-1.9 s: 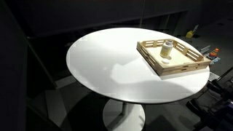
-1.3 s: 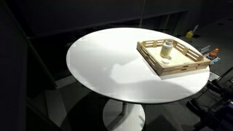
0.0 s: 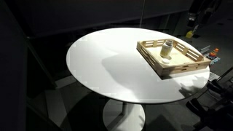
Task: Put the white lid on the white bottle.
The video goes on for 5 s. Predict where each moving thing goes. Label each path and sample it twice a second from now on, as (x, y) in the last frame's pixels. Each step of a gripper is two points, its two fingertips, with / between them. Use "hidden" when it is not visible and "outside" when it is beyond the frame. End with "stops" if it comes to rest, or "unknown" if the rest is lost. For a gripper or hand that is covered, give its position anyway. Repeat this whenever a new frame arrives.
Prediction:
white lid: (166, 61) (166, 61) (166, 61) (166, 61) (166, 61) (166, 61) (166, 61) (165, 61) (166, 51) (168, 41) (171, 36)
gripper: (203, 25)/(191, 28) (199, 30)/(186, 33) (193, 34)/(181, 36) (183, 45)/(172, 48) (174, 52)/(163, 56) (170, 57)/(159, 60) (168, 59)/(160, 62) (165, 60)/(161, 61) (165, 50)/(160, 52) (168, 39)/(163, 40) (172, 34)/(167, 35)

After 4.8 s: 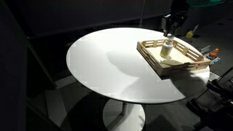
white lid: (170, 36) (172, 35) (172, 38) (171, 40) (170, 40) stops
gripper: (171, 35)/(165, 36) (173, 35)/(168, 35) (172, 37)/(167, 38) (172, 38)/(166, 39) (171, 39)/(166, 40) (171, 39)/(166, 40) (170, 40)/(165, 40) (172, 39)/(163, 40) (175, 34)/(163, 36) (173, 34)/(161, 36) (174, 37)/(162, 39)

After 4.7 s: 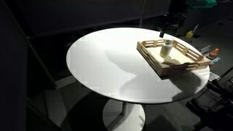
gripper: (173, 35)/(161, 37) (174, 38)/(163, 40) (174, 39)/(163, 42) (173, 40)/(162, 43) (172, 41)/(161, 43) (171, 40)/(160, 43) (170, 39)/(160, 42) (170, 40)/(159, 43) (169, 41)/(159, 44) (169, 39)/(158, 42) (178, 28)/(167, 30)

